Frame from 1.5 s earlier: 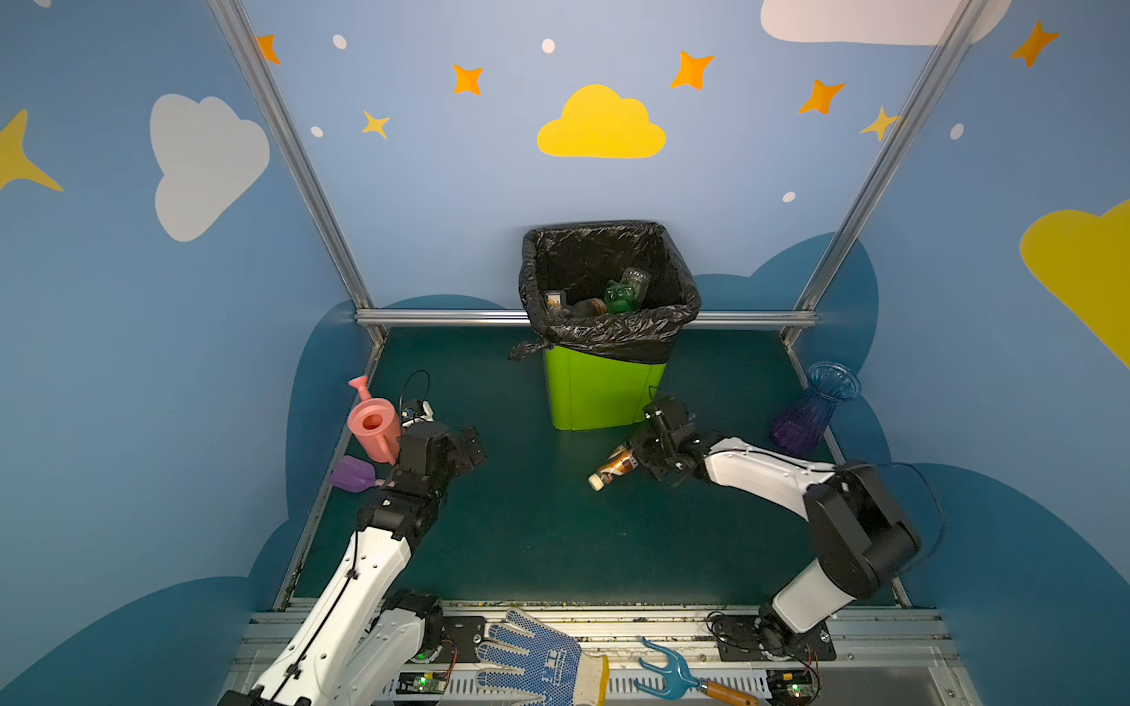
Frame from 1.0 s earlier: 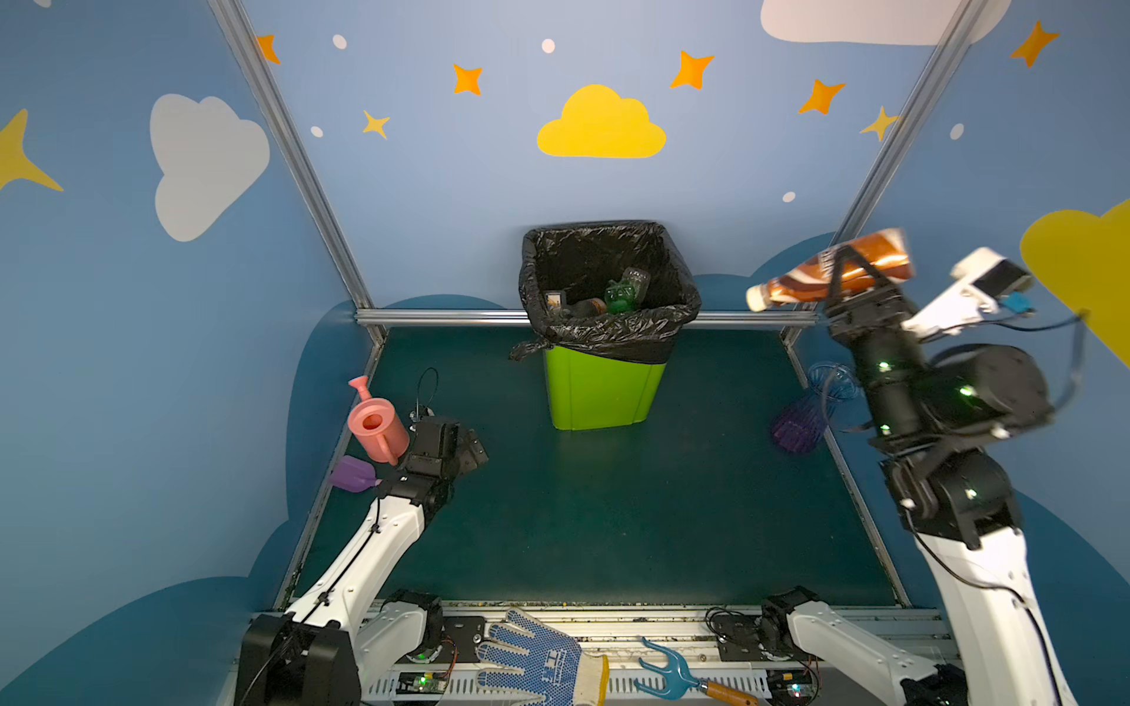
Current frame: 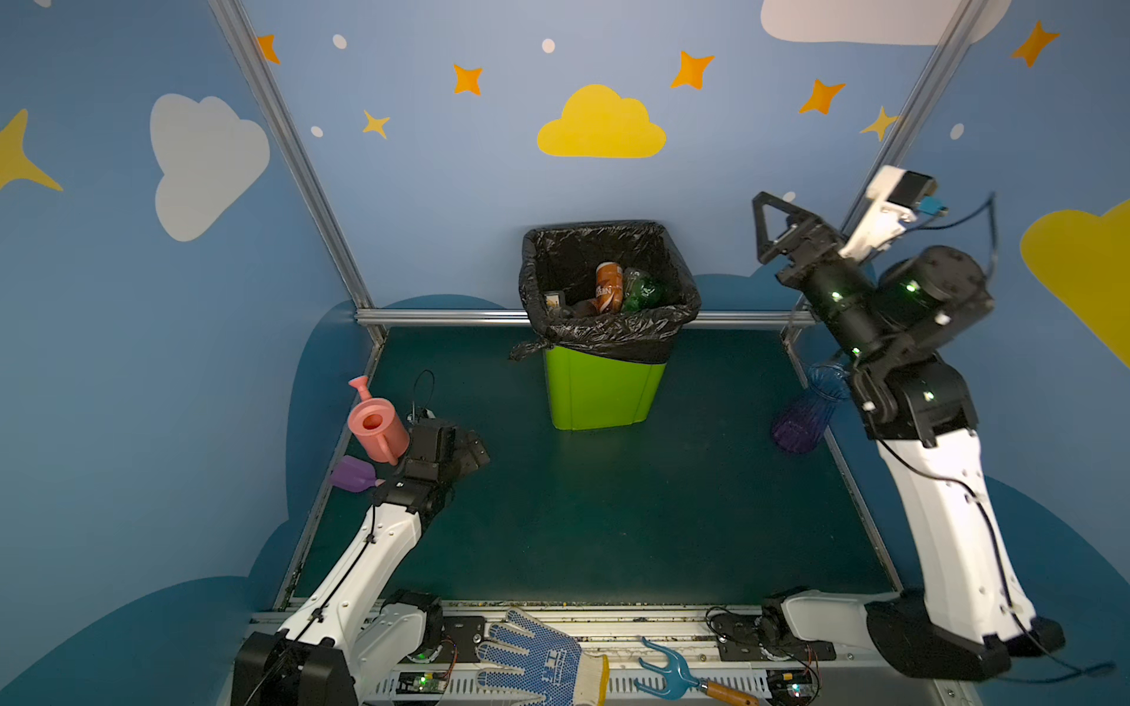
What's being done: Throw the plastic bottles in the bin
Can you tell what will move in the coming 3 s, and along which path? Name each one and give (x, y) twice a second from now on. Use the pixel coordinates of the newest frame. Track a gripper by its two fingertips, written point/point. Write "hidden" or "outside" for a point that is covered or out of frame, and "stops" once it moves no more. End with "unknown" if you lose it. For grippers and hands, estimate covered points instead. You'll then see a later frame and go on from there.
left gripper: (477, 432)/(489, 461) (465, 437)/(479, 464) (443, 446)/(464, 466) (396, 459)/(455, 447) (385, 455)/(455, 433) (398, 443)/(463, 429) (403, 439)/(468, 429)
right gripper: (761, 261)/(761, 194) (715, 384)/(719, 349) (711, 461)/(713, 436) (713, 456)/(715, 434) stops

